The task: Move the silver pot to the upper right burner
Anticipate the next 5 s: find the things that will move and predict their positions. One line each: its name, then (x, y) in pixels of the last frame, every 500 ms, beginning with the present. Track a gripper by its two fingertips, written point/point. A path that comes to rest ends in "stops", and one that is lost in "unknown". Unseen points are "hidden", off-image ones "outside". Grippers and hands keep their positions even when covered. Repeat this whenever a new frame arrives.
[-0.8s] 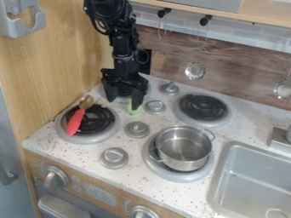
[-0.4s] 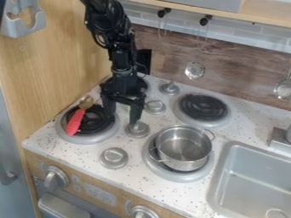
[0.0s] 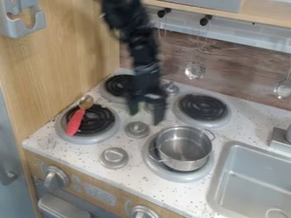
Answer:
silver pot: (183, 148) (183, 148) (183, 148) (184, 148) (184, 148) (194, 135) (209, 112) (220, 106) (221, 100) (207, 94) (203, 98)
black robot gripper: (133, 115)/(157, 125) (181, 121)/(205, 136) (197, 145)/(222, 165) (198, 153)/(214, 168) (198, 161)/(207, 171) (206, 151)/(211, 157) (218, 129)/(222, 134) (228, 123)/(232, 127) (229, 116)/(232, 120) (216, 108)/(219, 112) (210, 113)/(213, 117)

